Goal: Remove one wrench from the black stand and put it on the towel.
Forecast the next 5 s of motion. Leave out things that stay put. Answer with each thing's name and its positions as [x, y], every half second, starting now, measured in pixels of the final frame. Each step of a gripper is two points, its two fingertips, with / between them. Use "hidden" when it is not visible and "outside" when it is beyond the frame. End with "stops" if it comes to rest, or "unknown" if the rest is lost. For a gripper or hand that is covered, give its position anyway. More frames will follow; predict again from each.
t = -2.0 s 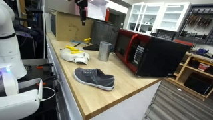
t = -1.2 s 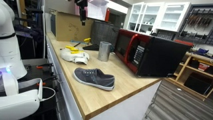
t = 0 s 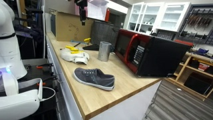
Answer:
gripper: [84, 25]/[82, 21] [84, 25]/[81, 21] [88, 26]/[82, 22] [92, 25]/[85, 22] [95, 29]/[87, 27] [97, 31]/[89, 29] [97, 32]/[89, 30] [95, 36]/[87, 34] [96, 39]/[88, 37] [96, 39]/[89, 38] [94, 39]/[89, 38]

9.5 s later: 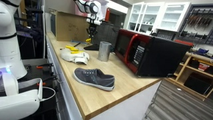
yellow T-handle wrench: [90, 42] [91, 39] [92, 37] [90, 36] [86, 36] [83, 35] [79, 38] [74, 38] [74, 41] [86, 55] [89, 57]
gripper: [91, 39]/[90, 38] [92, 36]/[91, 36] [94, 33]/[92, 33] [93, 32]/[92, 32] [90, 32]/[89, 32] [86, 32]/[85, 32] [82, 35]/[81, 34] [77, 35]/[76, 34] [77, 36]/[76, 35] [82, 39]/[77, 34] [88, 40]/[79, 35]

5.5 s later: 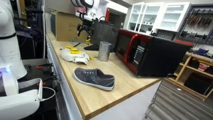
yellow T-handle wrench: [89, 57] [89, 57] [89, 57] [89, 57] [89, 57] [89, 57] [89, 57] [89, 57] [90, 56] [90, 53] [89, 47]
gripper: [87, 40]/[79, 36] [88, 43]/[80, 40] [90, 47]/[84, 45] [92, 50]/[88, 48] [92, 55]/[89, 53] [92, 57]/[90, 55] [95, 58]/[92, 56] [95, 58]/[93, 56] [93, 57]/[93, 56] [92, 54]/[92, 54] [92, 48]/[92, 48]

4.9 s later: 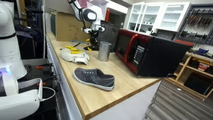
yellow T-handle wrench: [91, 49] [86, 42] [84, 38] [80, 39] [75, 42] [74, 44] [74, 46] [75, 46] [78, 46] [77, 49] [77, 50]
gripper: [93, 50]/[93, 49] [88, 43]/[88, 43] [85, 38]/[85, 37] [81, 40]/[80, 39] [75, 42]/[74, 42] [73, 45]/[72, 45] [72, 47]/[72, 47] [74, 47]/[74, 47] [78, 47]/[77, 47] [78, 47]/[77, 48] [81, 44]/[75, 45]

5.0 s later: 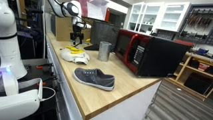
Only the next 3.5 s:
gripper: [81, 44]/[75, 45] [82, 40]/[73, 38] [85, 38]/[75, 35] [86, 36]/[77, 34] [86, 34]/[79, 32] [86, 32]/[81, 30] [86, 30]/[83, 28] [87, 28]/[83, 26]

